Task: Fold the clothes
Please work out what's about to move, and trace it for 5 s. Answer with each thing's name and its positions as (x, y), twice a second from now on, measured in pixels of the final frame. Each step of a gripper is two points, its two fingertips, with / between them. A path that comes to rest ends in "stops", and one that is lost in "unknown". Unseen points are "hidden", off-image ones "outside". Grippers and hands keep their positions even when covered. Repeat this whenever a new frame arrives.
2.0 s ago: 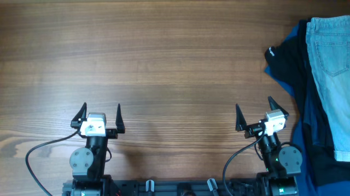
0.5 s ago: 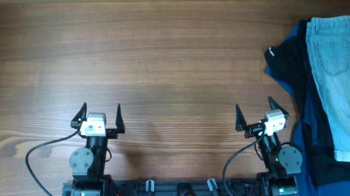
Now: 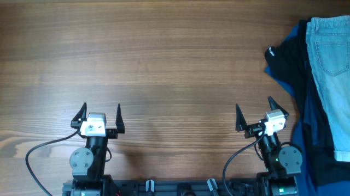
light blue denim shorts: (334, 87) (334, 87) (334, 87) (334, 87) (334, 87) (334, 87) (334, 87) (334, 87) (334, 87) (334, 87) (315, 89)
black shorts: (327, 87) (327, 87) (327, 87) (327, 87) (327, 87) (327, 87) (327, 87) (327, 87) (327, 87) (327, 87) (311, 87)
robot's right gripper: (238, 105)/(267, 98) (239, 104)/(269, 98) (262, 101)/(298, 95) (285, 34)/(331, 32) outside (307, 17)/(335, 22) (299, 30)/(316, 34) (305, 29)/(322, 33) (311, 34)/(319, 35) (326, 26)/(327, 27) (335, 18)/(336, 18)

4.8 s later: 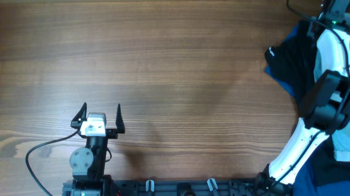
light blue denim shorts: (335, 87) (275, 94) (215, 100) (222, 99) (239, 96) (289, 88) (328, 108) (285, 80) (227, 73) (198, 81) (178, 85)
black shorts: (328, 87) (276, 87) (223, 87) (228, 86) (242, 85) (274, 77) (283, 77) stops
robot's right gripper: (329, 26)/(330, 26) (246, 15)/(248, 15) (145, 72)/(145, 71) (151, 63)/(151, 63) (217, 23)/(218, 23) outside outside outside (162, 34)/(163, 34) (108, 72)/(113, 68) (174, 32)/(202, 25)

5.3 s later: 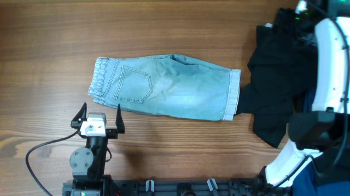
black shorts: (281, 79) (281, 79) (284, 71) (310, 33) (318, 52) (326, 68) (326, 69) stops
robot's right gripper: (275, 31)/(302, 40) (257, 67)/(279, 79) (266, 73)/(267, 73) outside outside (328, 19)/outside (242, 60)/(262, 64) (226, 76)/(247, 82) (230, 58)/(254, 65) (230, 51)/(254, 58) (230, 51)/(254, 58)

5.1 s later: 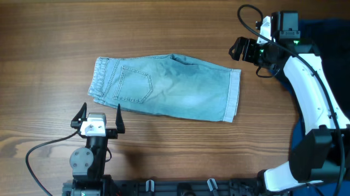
robot's left gripper: (86, 103)/(117, 104) (86, 103)/(117, 104) (87, 103)/(118, 104) (87, 98)/(119, 101) (75, 73)/(111, 77) (89, 67)/(119, 67) (63, 83)/(90, 70) (76, 93)/(99, 79) (77, 91)/(100, 77) (78, 92)/(100, 78) (79, 96)/(102, 81)
robot's right gripper: (230, 51)/(254, 58) (230, 51)/(254, 58) (230, 51)/(254, 58) (230, 51)/(254, 58) (231, 51)/(254, 58) (231, 51)/(254, 58) (226, 67)/(246, 75) (230, 110)/(239, 115) (221, 117)/(231, 123) (226, 117)/(226, 117) (219, 100)/(219, 101)

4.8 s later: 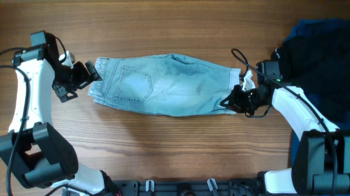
light blue denim shorts: (165, 87) (165, 87) (165, 87) (165, 87) (165, 87) (163, 85) (160, 76) (163, 64) stops
robot's left gripper: (78, 95)/(101, 80) (88, 96)/(99, 87) (87, 96)/(99, 85) (90, 100)/(100, 90) (94, 95)/(96, 93) (90, 73)/(91, 73) (88, 36)/(88, 36) (93, 28)/(93, 28) (89, 28)/(102, 18) (87, 24)/(89, 22) (110, 76)/(110, 76)
robot's right gripper: (222, 104)/(222, 104) (219, 100)/(219, 100) (219, 100)/(219, 100) (219, 100)/(219, 100) (219, 100)/(219, 100) (222, 78)/(223, 78) (229, 43)/(229, 43) (232, 26)/(233, 26) (220, 26)/(237, 32) (217, 36)/(241, 37) (203, 72)/(226, 71)

